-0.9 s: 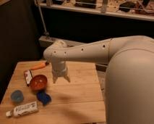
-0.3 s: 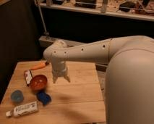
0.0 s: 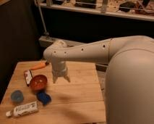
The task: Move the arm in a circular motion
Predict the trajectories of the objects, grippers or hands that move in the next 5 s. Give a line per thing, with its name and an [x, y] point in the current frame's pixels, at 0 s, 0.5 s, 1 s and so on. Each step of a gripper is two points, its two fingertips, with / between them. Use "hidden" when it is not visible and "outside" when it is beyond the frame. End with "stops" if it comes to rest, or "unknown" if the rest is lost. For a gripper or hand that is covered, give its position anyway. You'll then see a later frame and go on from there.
robot's right gripper: [54, 82]/[69, 80] [54, 82]/[69, 80] [54, 82]/[69, 80] [52, 83]/[67, 80] [52, 90]/[68, 86] [63, 94]/[79, 92] [81, 86]/[96, 87] [91, 71]/[105, 74] [82, 59]/[95, 61] [62, 58]/[75, 57] [44, 69]/[58, 63]

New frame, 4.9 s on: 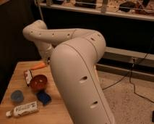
robot's right gripper: [47, 66]/[60, 61] [38, 83]/[51, 74] [43, 99]/[58, 90] [63, 102]/[78, 97] [89, 95]/[104, 96] [101, 77]/[116, 80] [92, 62]/[106, 64] [76, 57]/[89, 57] [60, 60]/[73, 56] [47, 69]/[60, 63] [44, 86]/[57, 77]

